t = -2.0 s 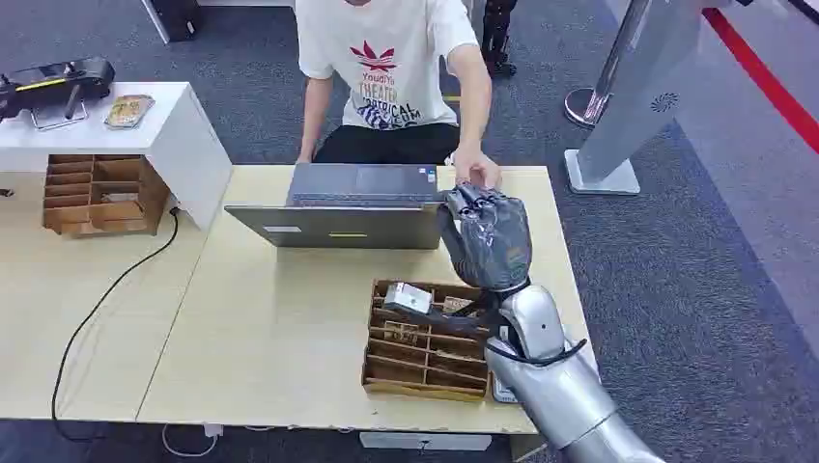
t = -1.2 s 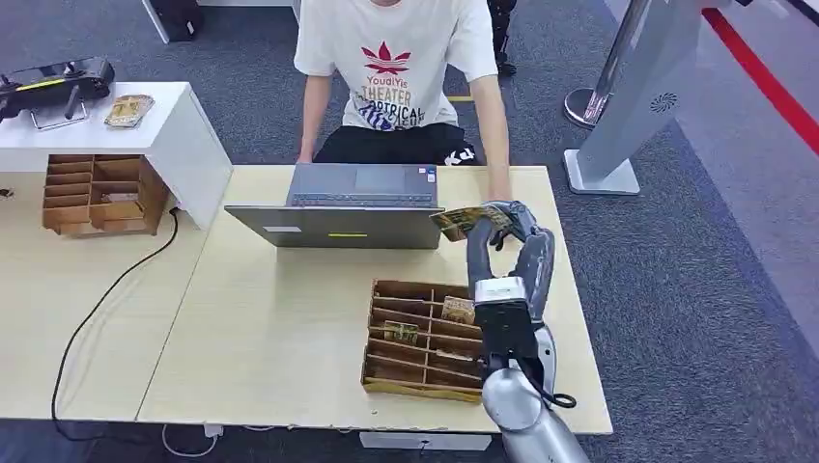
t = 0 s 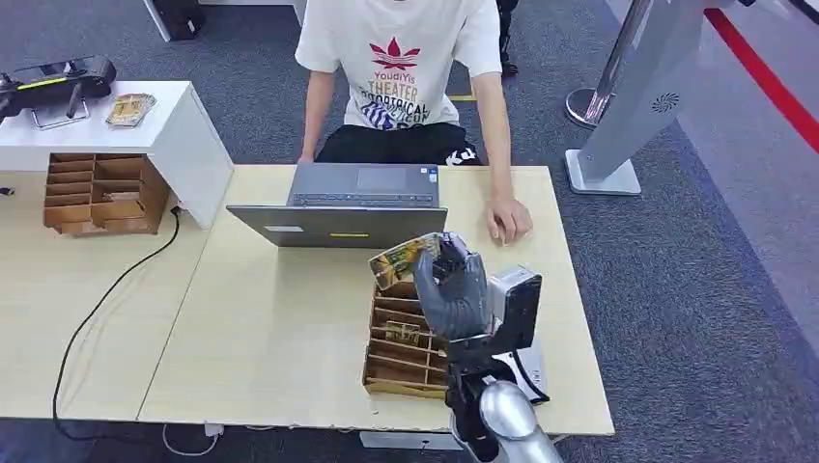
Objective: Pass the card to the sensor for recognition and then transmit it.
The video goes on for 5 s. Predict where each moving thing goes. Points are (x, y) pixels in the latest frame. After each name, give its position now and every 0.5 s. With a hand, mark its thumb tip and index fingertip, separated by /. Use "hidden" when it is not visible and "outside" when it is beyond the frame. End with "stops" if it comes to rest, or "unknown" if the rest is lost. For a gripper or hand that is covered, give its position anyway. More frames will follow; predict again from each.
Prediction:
yellow patterned card: (404, 260) (496, 290) (523, 313) (544, 325) (556, 336) (551, 347) (539, 363) (519, 369) (514, 361) (516, 353) (516, 353)
dark smartphone: hidden hidden hidden hidden hidden (302, 156) (321, 155) (330, 155) stops
five-fingered robot hand: (424, 256)/(442, 240) (514, 289)/(529, 276) (537, 312)/(555, 303) (557, 326)/(573, 317) (569, 335)/(583, 326) (564, 346)/(578, 337) (551, 362)/(559, 350) (527, 367)/(536, 353) (519, 358)/(527, 342) (518, 350)/(525, 333) (519, 350)/(527, 334)
human hand on the left: (312, 168)/(305, 176) (311, 168)/(303, 176) (311, 168)/(303, 176) (311, 168)/(303, 176) (308, 163)/(300, 173) (302, 153)/(292, 163) (318, 147)/(305, 157) (328, 149)/(315, 159) (327, 147)/(316, 160) (328, 146)/(317, 160) (337, 145)/(322, 160)

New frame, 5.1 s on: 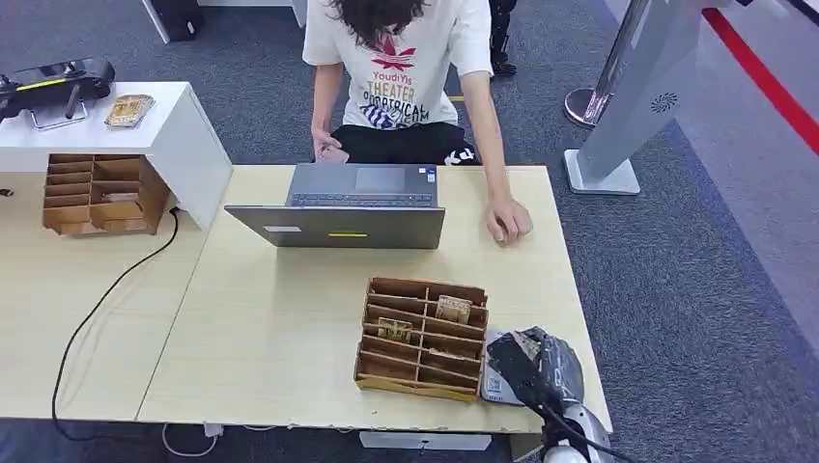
yellow patterned card: (516, 353) (520, 356) (526, 361) (526, 361) (527, 362) (527, 362) (530, 359) (539, 339) (537, 333) (516, 263) (491, 179)
five-fingered robot hand: (520, 350)/(527, 334) (522, 353)/(530, 338) (530, 358)/(536, 344) (530, 359)/(536, 344) (530, 359)/(536, 344) (530, 359)/(536, 344) (533, 358)/(539, 343) (548, 345)/(558, 329) (553, 337)/(562, 323) (531, 269)/(539, 254) (503, 185)/(510, 168)
human hand on the left: (339, 145)/(322, 160) (329, 151)/(316, 161) stops
human hand on the right: (490, 231)/(500, 240) (491, 231)/(502, 240) (490, 226)/(502, 235) (490, 222)/(501, 231) (490, 217)/(501, 226) (490, 212)/(500, 221) (490, 212)/(500, 221) (481, 208)/(493, 218) (460, 197)/(475, 209) (455, 181)/(471, 188) (455, 165)/(471, 163)

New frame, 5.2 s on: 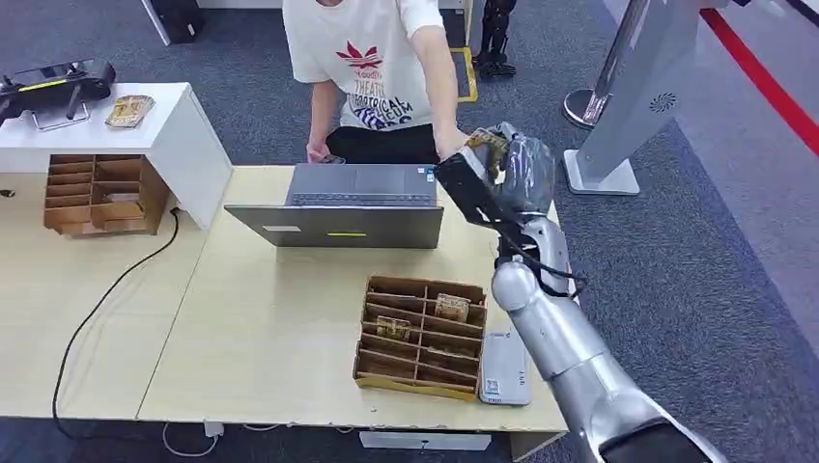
yellow patterned card: (481, 145) hidden hidden hidden hidden (475, 210) (475, 219) stops
five-fingered robot hand: (491, 152)/(498, 134) (481, 162)/(505, 118) (467, 173)/(510, 106) (446, 194)/(510, 124) (456, 250)/(517, 181) (462, 302)/(520, 232) (439, 341)/(489, 259) (438, 339)/(444, 316) (422, 345)/(430, 303) (429, 340)/(435, 321) (430, 345)/(441, 310)
human hand on the right: (454, 159)/(471, 153) (462, 181)/(477, 185) (468, 201)/(481, 212) (465, 206)/(478, 216) (464, 207)/(476, 217) (459, 209)/(479, 218) (459, 220)/(488, 228) (464, 226)/(488, 230) stops

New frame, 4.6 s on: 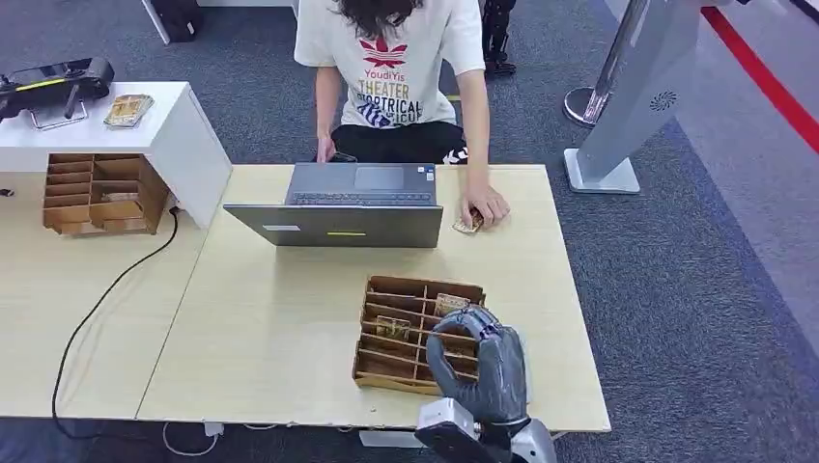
five-fingered robot hand: (433, 339)/(436, 327) (429, 346)/(442, 306) (429, 354)/(444, 306) (433, 361)/(441, 324) (440, 366)/(444, 337) (448, 365)/(449, 345) (450, 367)/(450, 346) (447, 367)/(448, 342) (445, 367)/(448, 339) (444, 366)/(447, 331) (450, 361)/(449, 345)
human hand on the left: (334, 155)/(325, 164) (333, 155)/(324, 164) (333, 154)/(323, 163) (336, 152)/(323, 163) (336, 153)/(322, 163) (334, 156)/(322, 164) (332, 156)/(322, 164) (331, 155)/(321, 164) (329, 155)/(319, 164) (322, 154)/(312, 163) (317, 156)/(305, 162)

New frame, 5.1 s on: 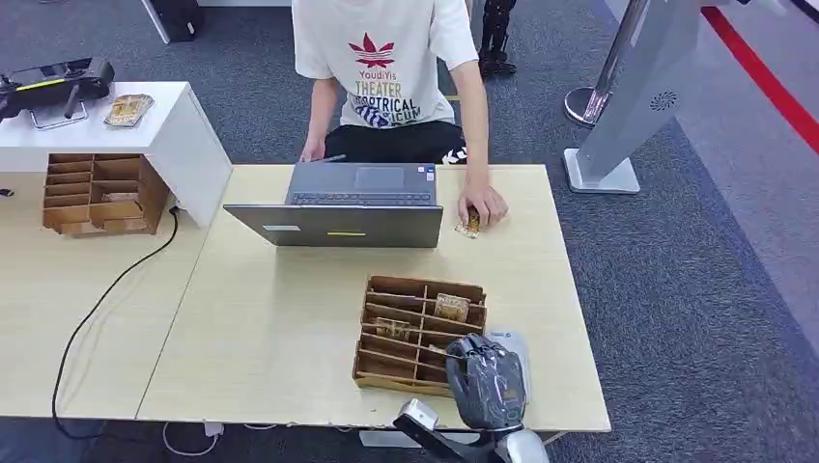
gold patterned card: (449, 354) (452, 352) (466, 330) (470, 308) (463, 288) (470, 244) (486, 183) (502, 121) (502, 138) (484, 180) hidden
five-fingered robot hand: (452, 359)/(449, 349) (454, 357)/(453, 347) (478, 338)/(478, 328) (491, 320)/(494, 310) (488, 300)/(489, 289) (490, 254)/(493, 241) (497, 190)/(501, 177) (504, 127)/(509, 113) (511, 146)/(512, 129) (488, 187)/(498, 133) (436, 177)/(483, 109)
human hand on the left: (316, 156)/(303, 162) (322, 156)/(310, 164) (323, 157)/(309, 165) (323, 158)/(309, 165) (329, 158)/(312, 166) (329, 158)/(312, 166) (324, 158)/(310, 165) (320, 157)/(307, 164) (321, 157)/(308, 164) (325, 159)/(311, 166) (335, 159)/(316, 166)
human hand on the right: (465, 223)/(482, 226) (466, 221)/(482, 226) (466, 220)/(482, 226) (466, 220)/(482, 226) (466, 220)/(482, 225) (472, 199)/(487, 206) (482, 164)/(493, 173) (491, 129)/(500, 141) (493, 137)/(507, 143) (482, 171)/(493, 179) (471, 196)/(486, 202)

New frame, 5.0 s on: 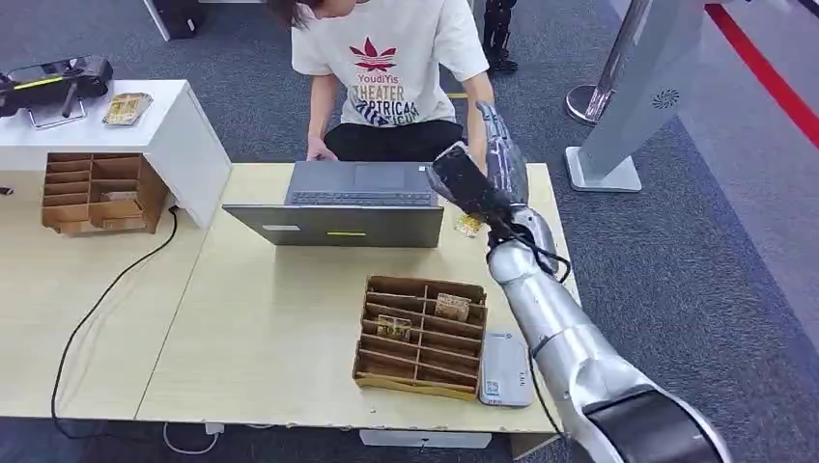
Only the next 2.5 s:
five-fingered robot hand: (431, 173)/(482, 105) (497, 240)/(486, 170) (542, 315)/(476, 244) (525, 363)/(460, 297) (544, 385)/(468, 313) (539, 389)/(460, 317)
human hand on the right: (471, 196)/(486, 202) (468, 201)/(484, 206) (466, 208)/(482, 212) (451, 201)/(463, 205) (404, 157)/(409, 175) (399, 152)/(405, 171)

